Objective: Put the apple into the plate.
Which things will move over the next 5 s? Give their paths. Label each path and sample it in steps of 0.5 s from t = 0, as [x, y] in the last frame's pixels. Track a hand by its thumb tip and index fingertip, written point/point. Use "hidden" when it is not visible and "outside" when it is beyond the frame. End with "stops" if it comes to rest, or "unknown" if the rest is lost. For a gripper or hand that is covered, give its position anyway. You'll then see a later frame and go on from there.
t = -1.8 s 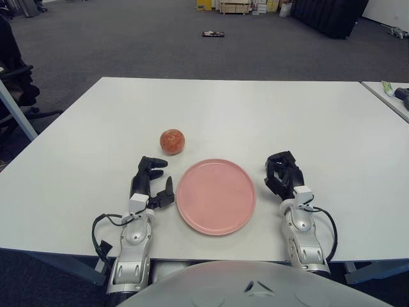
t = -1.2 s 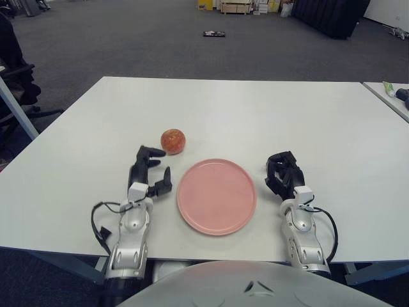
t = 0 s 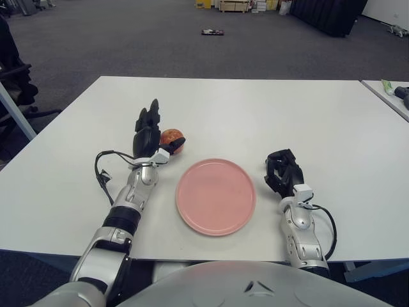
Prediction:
red apple: [171, 141] [172, 141] [173, 141] [172, 140] [169, 138] [167, 135] stops
left robot hand: [185, 139]/[156, 100] [189, 143]/[167, 101] [193, 146]/[176, 103] [190, 146]/[176, 107] [183, 145]/[168, 110] [178, 144]/[162, 113] [177, 143]/[162, 117] [177, 145]/[167, 121] [175, 147]/[169, 123] stops

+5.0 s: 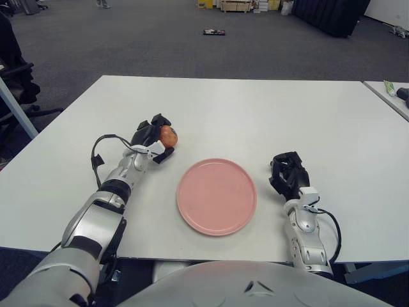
red apple: [166, 137] [166, 138] [169, 133] [179, 129] [193, 135] [213, 164] [219, 194] [220, 197] stops
left robot hand: [173, 148]/[171, 124] [174, 150]/[171, 125] [177, 145]/[175, 118] [187, 144]/[185, 111] [200, 153]/[202, 117] [213, 185]/[228, 148] [214, 214]/[237, 183] [215, 215]/[240, 188] [216, 215]/[243, 188] [221, 211]/[249, 178] [217, 199]/[241, 161]

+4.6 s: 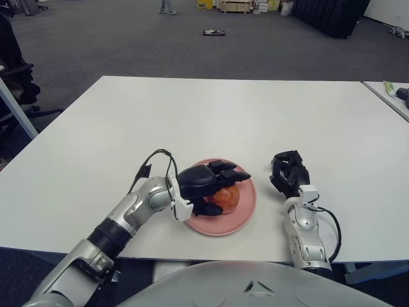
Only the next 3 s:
left robot hand: [222, 210]/[250, 176] [215, 197]/[238, 157] [209, 183]/[227, 139] [189, 161]/[197, 117] [167, 159]/[172, 131] [156, 161]/[163, 146] [153, 164]/[163, 154]

